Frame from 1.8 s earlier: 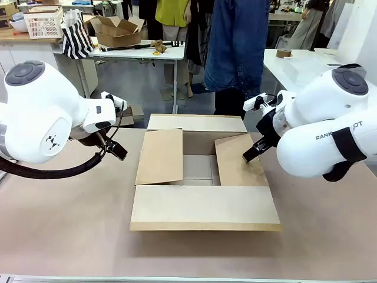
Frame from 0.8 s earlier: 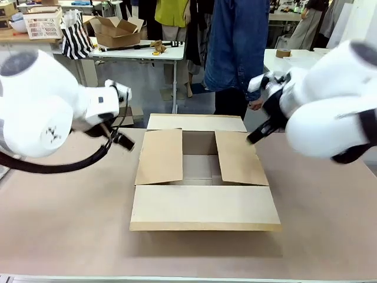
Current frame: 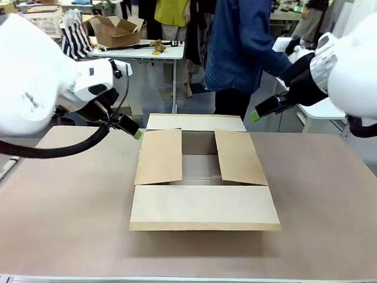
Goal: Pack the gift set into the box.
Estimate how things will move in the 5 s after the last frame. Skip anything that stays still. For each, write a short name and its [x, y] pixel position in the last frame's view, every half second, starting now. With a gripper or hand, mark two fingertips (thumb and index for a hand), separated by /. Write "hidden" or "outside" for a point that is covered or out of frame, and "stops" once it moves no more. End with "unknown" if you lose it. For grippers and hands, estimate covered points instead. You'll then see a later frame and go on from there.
hand on the left: [297, 61]/[300, 65] [338, 91]/[342, 93] [336, 89]/[341, 91] [329, 84]/[334, 86] [321, 79]/[325, 80] [312, 73]/[316, 74] [309, 70]/[312, 71] [308, 68]/[310, 71] [309, 68]/[310, 72] [316, 78]/[319, 80] [323, 87]/[328, 88]
robot's left gripper: [141, 137]/[121, 127] [91, 84]/[89, 104] [82, 65]/[83, 94] [80, 62]/[82, 92] [154, 90]/[136, 104] [188, 133]/[161, 130] [189, 136]/[162, 132] [199, 147]/[169, 137] [191, 163]/[163, 152] [184, 159]/[157, 147] [177, 157]/[151, 144]
robot's right gripper: [274, 113]/[252, 118] [288, 108]/[287, 86] [312, 102]/[324, 71] [309, 102]/[317, 72] stops

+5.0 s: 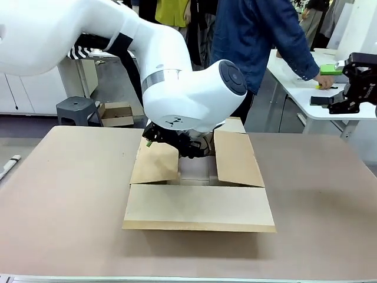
yellow and black highlighter: [327, 87] [316, 79] [304, 71] hidden hidden hidden hidden hidden hidden hidden hidden
hand on the left: [323, 87]/[328, 88] [316, 79]/[320, 80] [308, 71]/[313, 72] [307, 69]/[311, 71] [307, 69]/[310, 71] [314, 62]/[313, 65] [332, 55]/[336, 58] [346, 65]/[351, 66] outside outside outside
robot's left gripper: [177, 157]/[151, 144] [171, 141]/[142, 129] [159, 132]/[128, 125] [146, 129]/[116, 125] [116, 133]/[86, 135] stops
robot's right gripper: [310, 101]/[319, 71] [310, 101]/[319, 71] [310, 101]/[319, 71] [310, 101]/[319, 71] [310, 101]/[319, 71] [310, 101]/[319, 71] [269, 107]/[268, 81] [201, 127]/[182, 120] [203, 130]/[180, 130] [223, 130]/[193, 135] [221, 155]/[190, 152]

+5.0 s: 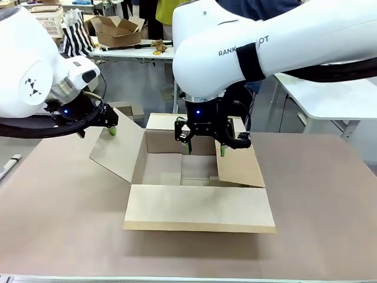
hand on the left: outside outside outside outside outside outside outside outside [332, 63]/[339, 65] [333, 58]/[339, 60] [332, 50]/[338, 51]
robot's right gripper: [221, 155]/[190, 152] [240, 152]/[211, 149] [237, 154]/[209, 155] [238, 150]/[211, 159] [244, 145]/[218, 157] [249, 138]/[222, 151] [268, 129]/[238, 141] [289, 139]/[255, 140] [303, 142]/[273, 133] [301, 145]/[271, 137] [302, 145]/[272, 136]

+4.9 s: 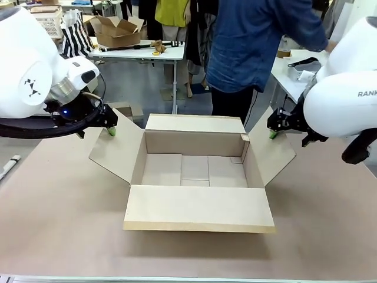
hand on the left: [335, 52]/[340, 53] [314, 52]/[319, 54] [302, 58]/[307, 59] [299, 58]/[301, 59] [295, 54]/[292, 58] [266, 100]/[261, 104] [253, 112]/[246, 114] [256, 110]/[250, 111] [268, 103]/[263, 107] [287, 89]/[282, 96] [305, 72]/[302, 80]

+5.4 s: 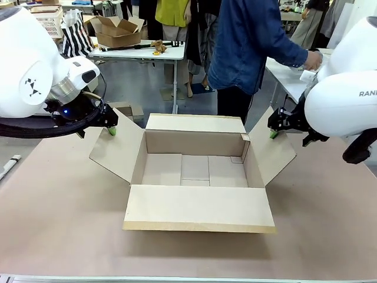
white plastic basket: [306, 65] [305, 56] [295, 57] [275, 64] [253, 72] [229, 82] [206, 91] [201, 132] [198, 160] [197, 166] [197, 168]
yellow and black highlighter: hidden hidden hidden hidden [235, 77] [212, 85] [188, 94] [181, 135] [178, 161] [178, 170] [178, 173]
white marker with black cap: hidden hidden hidden hidden hidden hidden [180, 96] [172, 136] [169, 162] [169, 171] [169, 175]
grey pencil case with black zipper: [307, 61] [306, 51] [299, 51] [278, 58] [252, 66] [229, 75] [207, 84] [199, 123] [195, 150] [194, 161] [193, 165]
white device with screen: hidden hidden hidden hidden hidden hidden [231, 93] [227, 133] [224, 159] [222, 167] [221, 171]
hand on the left: [320, 58]/[318, 68] [311, 52]/[309, 61] [294, 53]/[293, 63] [260, 58]/[261, 69] [224, 61]/[223, 72] [195, 65]/[190, 74] [167, 68]/[157, 75] [157, 109]/[147, 119] [157, 137]/[144, 149] [160, 149]/[144, 161] [165, 145]/[150, 155]
hand on the right: outside [292, 42]/[297, 44] [291, 42]/[299, 45] [287, 50]/[295, 53] [278, 60]/[285, 65] [263, 67]/[271, 77] [249, 74]/[257, 90] [242, 109]/[252, 125] [238, 133]/[249, 150] [236, 144]/[247, 160] [238, 142]/[247, 156]

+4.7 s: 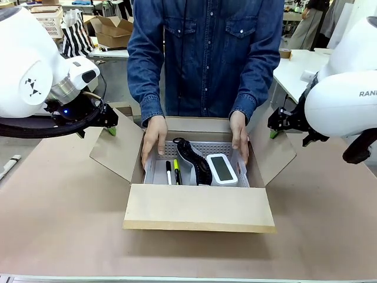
hand on the left: [161, 154]/[144, 166] [168, 138]/[154, 148] [174, 123]/[164, 129] outside outside outside outside outside outside outside [167, 117]/[160, 122]
hand on the right: [235, 148]/[246, 164] [240, 138]/[247, 150] [246, 129]/[249, 136] [247, 125]/[249, 130] [246, 124]/[249, 128] [246, 125]/[249, 129] [246, 127]/[249, 131] [245, 128]/[248, 132] [246, 130]/[249, 134] [246, 129]/[249, 133] [244, 124]/[246, 129]
robot's left gripper: [114, 134]/[85, 135] [114, 134]/[85, 135] [114, 134]/[85, 135] [114, 134]/[85, 135] [114, 134]/[85, 135] [114, 134]/[85, 135] [114, 134]/[85, 135] [114, 96]/[95, 109] [60, 67]/[68, 104] [73, 71]/[77, 105] [70, 71]/[74, 105]
robot's right gripper: [303, 145]/[272, 136] [303, 145]/[272, 136] [303, 145]/[272, 136] [303, 145]/[272, 136] [303, 145]/[272, 136] [303, 145]/[272, 136] [303, 145]/[272, 136] [302, 105]/[278, 82] [356, 89]/[368, 41] [342, 87]/[345, 42] [348, 88]/[352, 42]

